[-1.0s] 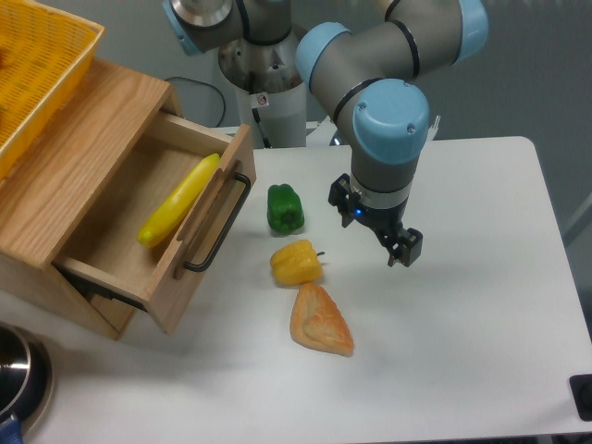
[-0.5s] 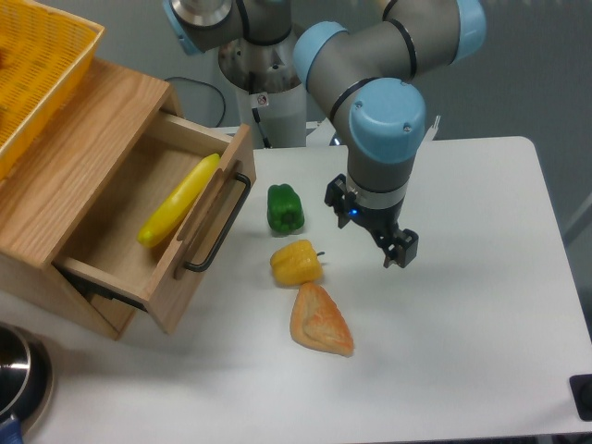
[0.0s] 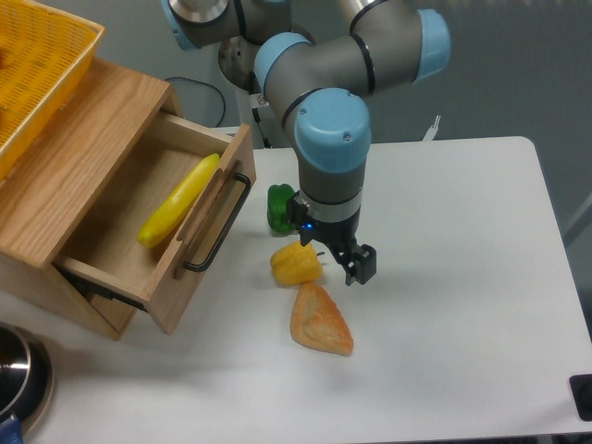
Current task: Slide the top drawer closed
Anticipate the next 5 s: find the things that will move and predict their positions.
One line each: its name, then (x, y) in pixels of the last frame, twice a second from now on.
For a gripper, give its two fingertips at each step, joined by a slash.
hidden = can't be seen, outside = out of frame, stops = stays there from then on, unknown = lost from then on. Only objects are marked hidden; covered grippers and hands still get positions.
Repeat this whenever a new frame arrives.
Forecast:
wooden drawer with black handle: (163, 218) (163, 218) (163, 218) (163, 218) (163, 218) (163, 218) (163, 218) (155, 216) (148, 213) (141, 210) (134, 207)
yellow banana: (179, 201) (179, 201) (179, 201) (179, 201) (179, 201) (179, 201) (179, 201) (168, 197) (156, 192) (144, 189) (134, 185)
gripper: (350, 283)/(307, 246) (336, 272)/(290, 239) (308, 258)/(293, 247) (287, 246)/(287, 246) (255, 234)/(255, 234) (247, 233)/(247, 233) (238, 231)/(238, 231) (225, 227)/(225, 227) (212, 227)/(212, 227) (198, 226)/(198, 226) (184, 224)/(184, 224)

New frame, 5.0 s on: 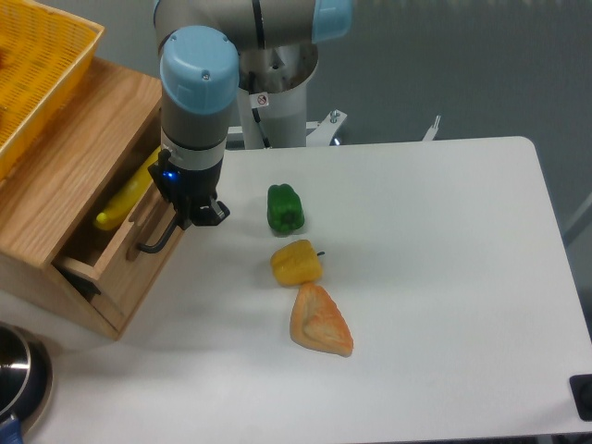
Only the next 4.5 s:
wooden drawer with black handle: (134, 207) (129, 206) (125, 204) (121, 202) (120, 201) stops
gripper: (184, 224)/(184, 224) (171, 224)/(171, 224) (159, 222)/(159, 222) (149, 221)/(149, 221) (143, 219)/(143, 219) (134, 218)/(134, 218) (137, 219)/(136, 218) (199, 237)/(175, 219) (335, 244)/(285, 215) (452, 230)/(404, 199)

